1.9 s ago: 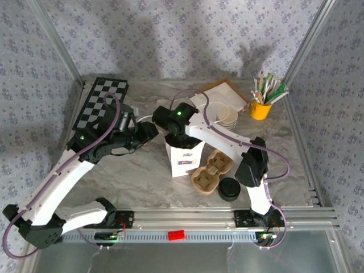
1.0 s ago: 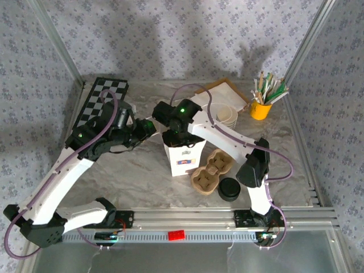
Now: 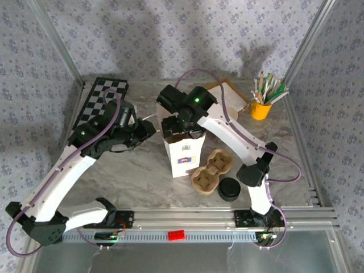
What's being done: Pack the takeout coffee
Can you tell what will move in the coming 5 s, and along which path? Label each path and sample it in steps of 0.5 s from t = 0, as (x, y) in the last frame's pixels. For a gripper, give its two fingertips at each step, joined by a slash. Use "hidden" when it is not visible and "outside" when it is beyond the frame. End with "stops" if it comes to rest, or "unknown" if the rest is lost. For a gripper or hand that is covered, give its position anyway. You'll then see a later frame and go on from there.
brown wrapped stirrer: (260, 99) (260, 99) hidden hidden hidden hidden (260, 99) (262, 98) (250, 88) (214, 81) (190, 90)
robot's left gripper: (150, 133)/(153, 131) (147, 130)/(152, 126) (134, 118)/(139, 114) (130, 108)/(136, 104) (130, 100)/(139, 97) (133, 95)/(142, 93) (132, 91)/(141, 88) (132, 91)/(141, 88) (132, 105)/(140, 102) (130, 116)/(138, 112) (128, 116)/(136, 113)
robot's right gripper: (171, 133)/(194, 130) (176, 122)/(194, 121) (203, 100)/(218, 103) (250, 96)/(264, 105) (261, 100)/(273, 108) (256, 91)/(263, 95) (256, 95)/(258, 96) (260, 89)/(260, 89) (255, 78)/(256, 78) (218, 66)/(218, 66) (181, 88)/(181, 88)

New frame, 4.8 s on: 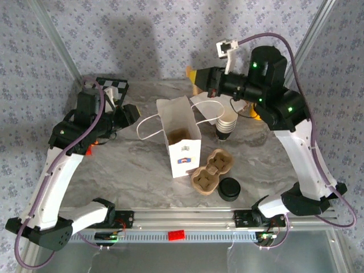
brown wrapped stirrer: (192, 81) (188, 103) (183, 125) (181, 134) stops
stack of paper cups: (226, 123) (226, 123) (226, 123) (226, 123) (226, 123) (226, 123) (226, 123) (226, 123) (226, 123) (238, 125) (257, 130)
robot's left gripper: (128, 116)/(136, 112) (128, 117)/(136, 114) (128, 115)/(136, 111) (130, 103)/(138, 99) (123, 101)/(131, 96) (122, 101)/(130, 97) (122, 102)/(131, 97) (121, 106)/(130, 102) (120, 108)/(129, 103) (121, 109)/(129, 105) (121, 111)/(130, 106)
robot's right gripper: (191, 74)/(191, 74) (176, 102)/(177, 102) (201, 82)/(209, 85) (220, 87)/(230, 93) (207, 94)/(219, 96) (204, 101)/(218, 99) (215, 98)/(230, 99) (228, 116)/(240, 118) (234, 120)/(238, 121) (250, 120)/(251, 120) (275, 127)/(280, 129)

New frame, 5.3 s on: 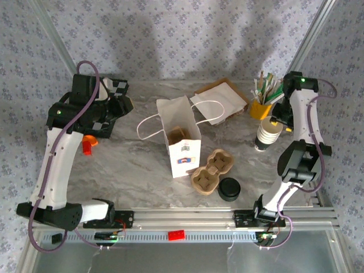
white napkin: (218, 102) (218, 102) (218, 102) (218, 102) (218, 102) (218, 102) (219, 102) (219, 102) (227, 100) (247, 96) (246, 102)
robot's left gripper: (121, 111)/(130, 106) (120, 109)/(129, 104) (116, 115)/(124, 110) (115, 118)/(124, 112) (113, 117)/(122, 112) (111, 114)/(121, 109) (111, 114)/(121, 109) (111, 114)/(121, 109) (110, 107)/(120, 102) (138, 92)/(152, 95) (200, 91)/(214, 106)
robot's right gripper: (277, 125)/(287, 129) (250, 100)/(265, 104) (217, 115)/(230, 119) (208, 122)/(220, 129) (206, 121)/(215, 127) (208, 118)/(214, 122) (212, 115)/(218, 120) (216, 112)/(218, 113) (221, 102)/(221, 102) (242, 85)/(242, 85) (248, 93)/(248, 93)

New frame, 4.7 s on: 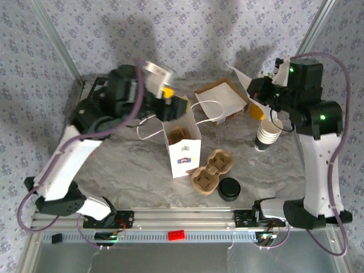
white napkin: (255, 94) (240, 106) (239, 110) (241, 112) (243, 114) (244, 115) (240, 107) (231, 91) (224, 84) (223, 78) (226, 73)
robot's left gripper: (171, 93)/(186, 101) (198, 84)/(211, 103) (206, 77)/(214, 101) (221, 92)/(225, 111) (224, 98)/(227, 117) (230, 98)/(233, 109) (230, 97)/(230, 97) (215, 88)/(215, 88) (208, 77)/(208, 77) (198, 73)/(198, 73) (212, 68)/(212, 68)
robot's right gripper: (249, 87)/(249, 87) (242, 99)/(242, 99) (231, 111)/(232, 111) (236, 112)/(236, 112) (238, 108)/(238, 109) (239, 107)/(240, 107) (244, 100)/(249, 102) (249, 80)/(260, 86) (251, 78)/(265, 90) (223, 90)/(236, 102) (215, 83)/(221, 92)

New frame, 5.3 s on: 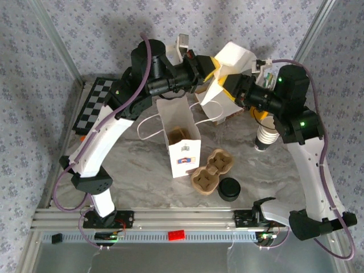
white napkin: (229, 69) (220, 74) (198, 93) (185, 104) (181, 109) (182, 120) (179, 122) (176, 125) (175, 129) stops
robot's left gripper: (217, 65)/(217, 65) (209, 69)/(210, 69) (154, 81)/(162, 74) (138, 113)/(145, 107) (142, 116)/(150, 111) (144, 116)/(151, 110) (144, 116)/(152, 111) (144, 116)/(151, 110) (144, 109)/(152, 104) (153, 94)/(161, 90) (131, 102)/(140, 98)
robot's right gripper: (220, 81)/(222, 86) (224, 84)/(224, 84) (204, 102)/(204, 102) (189, 106)/(189, 106) (188, 114)/(188, 114) (186, 122)/(186, 122) (181, 129)/(187, 125) (177, 120)/(187, 115) (189, 103)/(198, 102) (225, 97)/(235, 101) (218, 112)/(230, 112)

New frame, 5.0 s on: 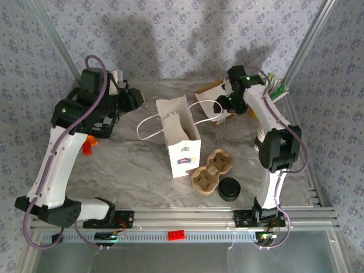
white napkin: (221, 101) (221, 101) (221, 101) (221, 102) (224, 95) (237, 91) (249, 105) (240, 99) (239, 99) (239, 97) (213, 95)
robot's left gripper: (131, 102)/(140, 98) (122, 110)/(131, 105) (118, 109)/(128, 104) (118, 108)/(128, 102) (116, 92)/(127, 86) (157, 88)/(169, 90) (223, 111)/(236, 123) (231, 115)/(247, 125) (242, 109)/(251, 115) (245, 109)/(245, 109) (210, 90)/(211, 90)
robot's right gripper: (217, 112)/(230, 113) (204, 120)/(217, 116) (210, 115)/(217, 112) (213, 114)/(213, 114) (224, 88)/(224, 88) (242, 78)/(242, 78) (255, 96)/(256, 96) (248, 85)/(248, 85) (247, 81)/(247, 81) (250, 80)/(250, 80) (247, 80)/(253, 85)

